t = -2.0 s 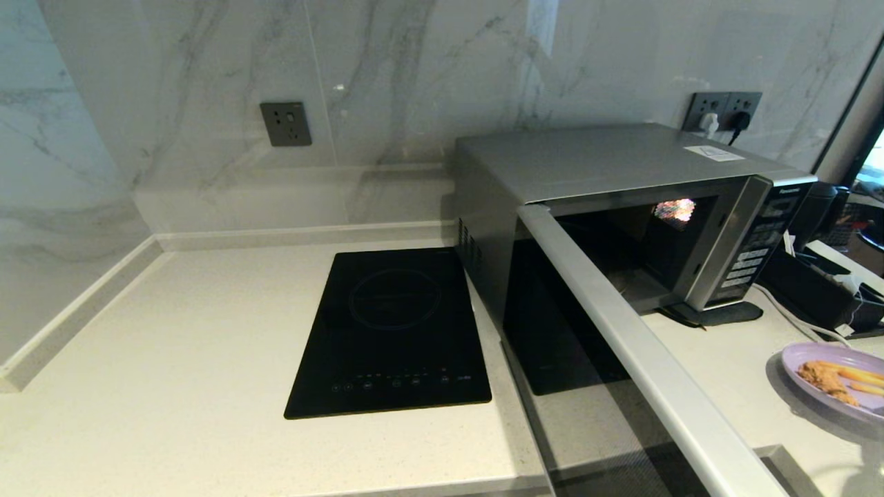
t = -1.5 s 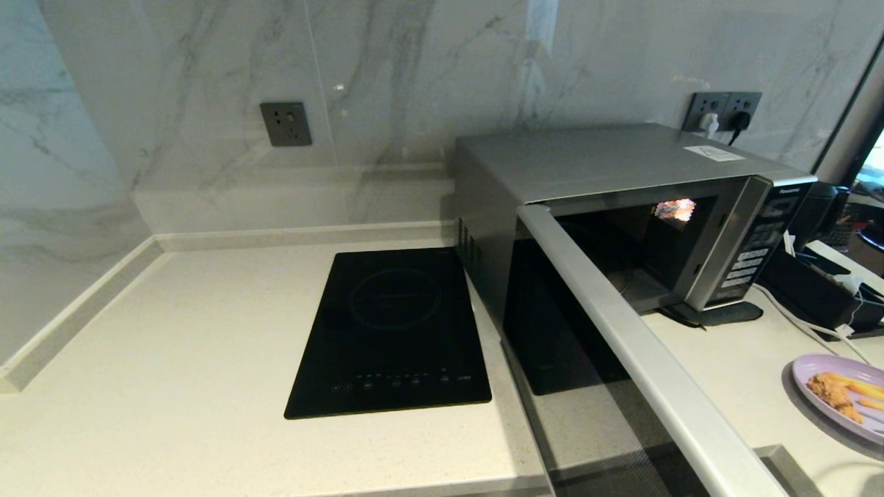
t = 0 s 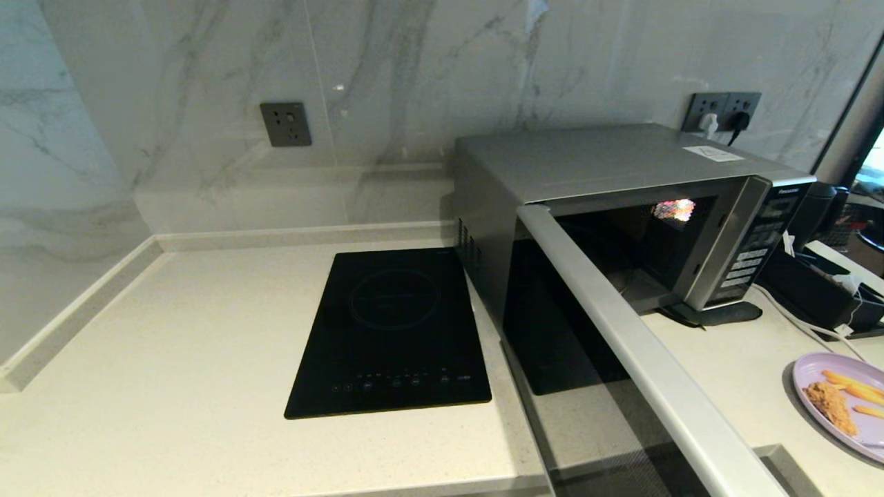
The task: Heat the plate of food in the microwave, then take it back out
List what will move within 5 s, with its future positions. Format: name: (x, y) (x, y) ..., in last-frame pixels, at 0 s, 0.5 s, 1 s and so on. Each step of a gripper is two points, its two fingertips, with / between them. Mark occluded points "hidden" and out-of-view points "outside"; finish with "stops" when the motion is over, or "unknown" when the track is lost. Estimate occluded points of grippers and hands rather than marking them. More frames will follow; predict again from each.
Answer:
silver-framed glass microwave door: (617, 382) (617, 382) (617, 382) (617, 382) (617, 382) (617, 382) (617, 382) (617, 382) (630, 384) (656, 387) (680, 380)
robot's right gripper: outside outside outside outside outside (861, 367)/(860, 368) (698, 372)/(699, 371) (653, 380)/(655, 379) (647, 376)/(649, 375) (654, 354)/(656, 353) (696, 336)/(699, 336)

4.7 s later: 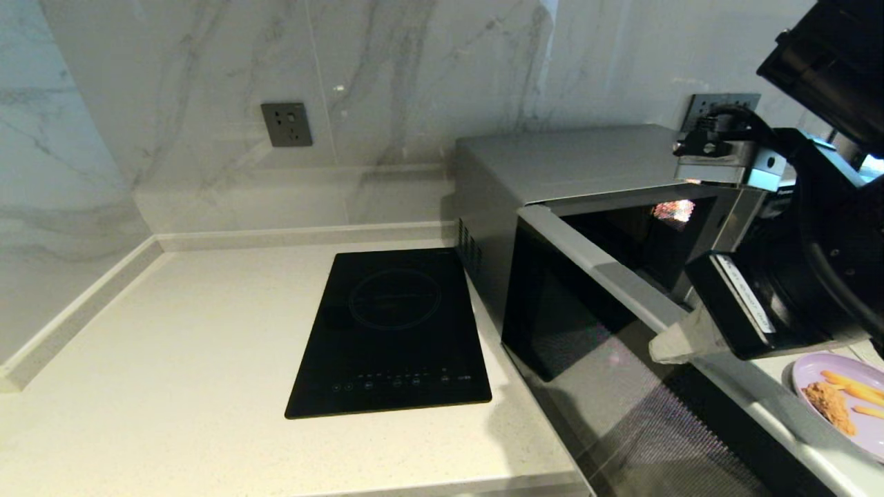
silver-framed glass microwave door: (666, 388) (686, 376) (695, 348) (678, 300) (644, 274) (641, 271) stops
robot's right gripper: (665, 348)/(667, 348) (713, 332)/(715, 332) (753, 297)/(755, 298) (758, 242)/(760, 242) (723, 223)/(724, 224) (713, 209)/(714, 209) (712, 201)/(714, 202) (750, 212)/(752, 212) (848, 249)/(850, 250) outside outside

